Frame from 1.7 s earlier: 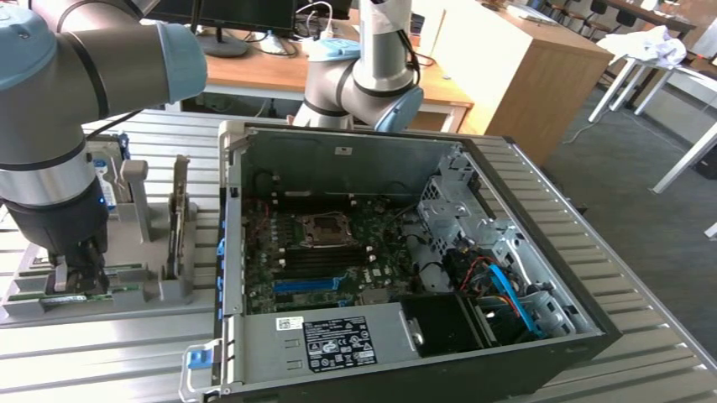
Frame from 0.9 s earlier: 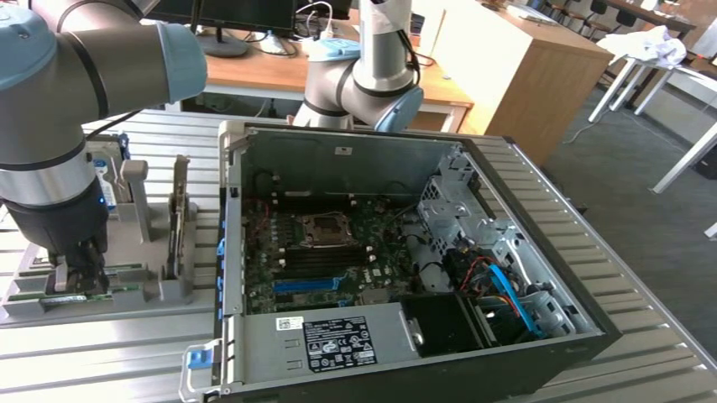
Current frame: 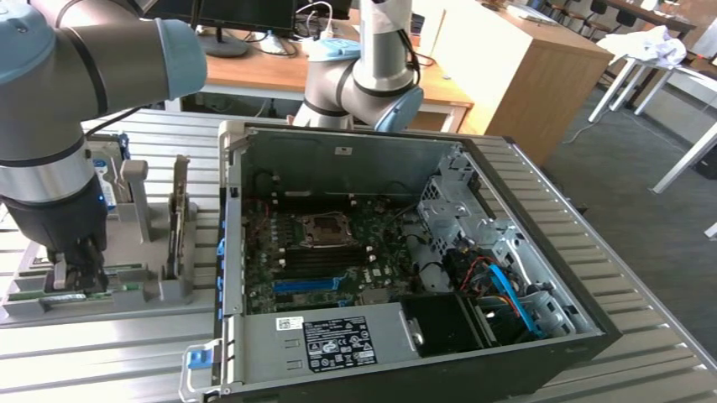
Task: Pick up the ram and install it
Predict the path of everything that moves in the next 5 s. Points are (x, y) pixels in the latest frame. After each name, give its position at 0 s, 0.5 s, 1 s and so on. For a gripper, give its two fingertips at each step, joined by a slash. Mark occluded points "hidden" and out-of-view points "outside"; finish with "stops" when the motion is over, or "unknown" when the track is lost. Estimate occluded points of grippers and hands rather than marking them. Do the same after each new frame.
green RAM stick: (74, 296) (73, 293) (72, 290) (71, 287) (69, 284) (68, 281) (66, 277) (63, 273) (61, 268) (58, 263) (55, 257)
gripper: (97, 288)/(97, 290) (96, 286)/(96, 288) (96, 284)/(95, 285) (94, 281)/(94, 283) (93, 278)/(93, 280) (92, 274)/(91, 276) (90, 271)/(90, 272) (89, 267)/(88, 268) (87, 262)/(87, 264) (85, 257)/(85, 258) (83, 251)/(83, 252)

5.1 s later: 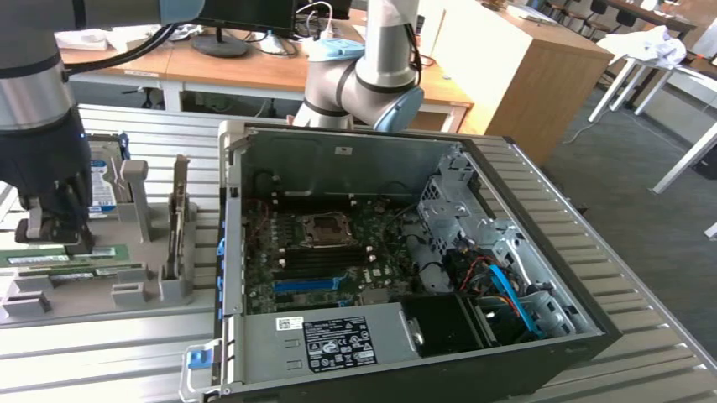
green RAM stick: (55, 255) (52, 249) (49, 243) (47, 236) (44, 230) (41, 224) (39, 217) (36, 211) (33, 204) (30, 197) (27, 189)
gripper: (83, 250)/(82, 251) (81, 244)/(80, 245) (78, 237)/(78, 239) (76, 231)/(75, 232) (74, 225)/(73, 226) (71, 218)/(71, 220) (69, 212)/(68, 213) (66, 205)/(65, 206) (63, 197)/(63, 199) (60, 189)/(60, 191) (57, 180)/(56, 182)

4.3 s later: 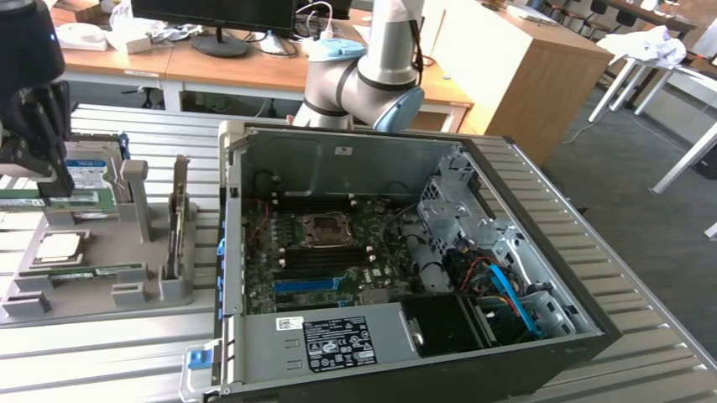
green RAM stick: (31, 200) (29, 193) (26, 185) (23, 177) (21, 171) (21, 170) (21, 170) (26, 170) (31, 170) (37, 170) (45, 170)
gripper: (62, 193)/(61, 194) (59, 184)/(58, 186) (55, 175)/(55, 177) (53, 168)/(52, 169) (51, 162)/(50, 164) (50, 161)/(49, 163) (52, 162)/(51, 163) (57, 162)/(56, 163) (62, 162)/(62, 163) (69, 162)/(69, 164) (78, 162)/(77, 164)

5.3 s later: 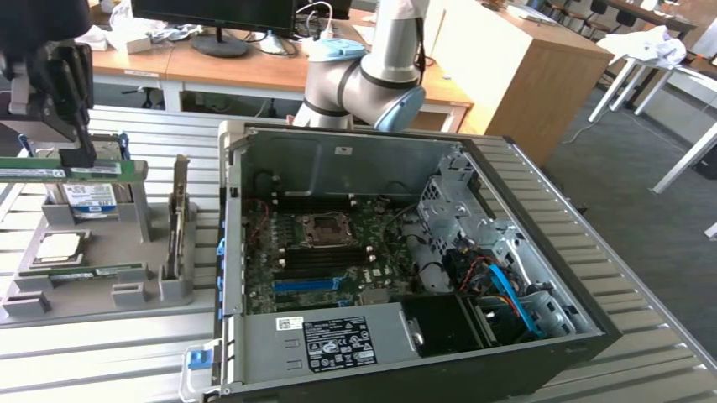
green RAM stick: (50, 170) (59, 171) (68, 171) (75, 171) (82, 171) (104, 171) (114, 172) (124, 172) (133, 172) (143, 172) (153, 173)
gripper: (83, 163)/(82, 164) (91, 163)/(90, 164) (98, 163)/(97, 164) (105, 163)/(104, 165) (112, 164)/(111, 165) (135, 164)/(135, 166) (144, 165)/(143, 166) (153, 165)/(152, 166) (161, 165)/(161, 167) (170, 165)/(170, 167) (179, 166)/(179, 167)

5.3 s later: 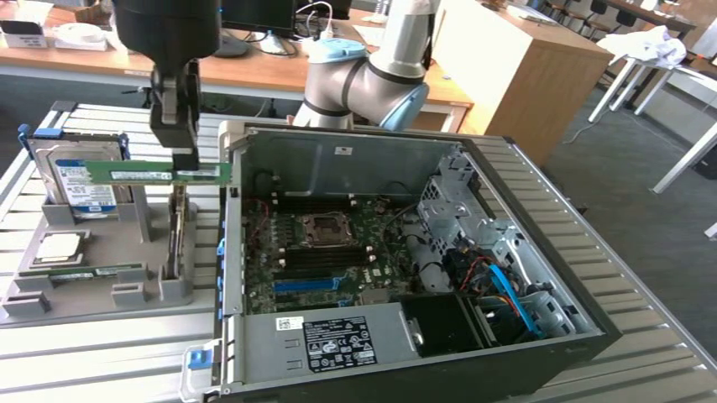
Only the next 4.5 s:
green RAM stick: (159, 174) (169, 174) (180, 174) (192, 174) (202, 174) (211, 175) (222, 175) (236, 175) (246, 175) (251, 176)
gripper: (185, 166)/(185, 167) (196, 166)/(196, 168) (206, 167)/(206, 168) (215, 167)/(215, 168) (226, 167)/(226, 169) (236, 168)/(236, 169) (247, 168)/(247, 169) (258, 168)/(258, 170) (269, 169)/(269, 170) (280, 169)/(280, 170)

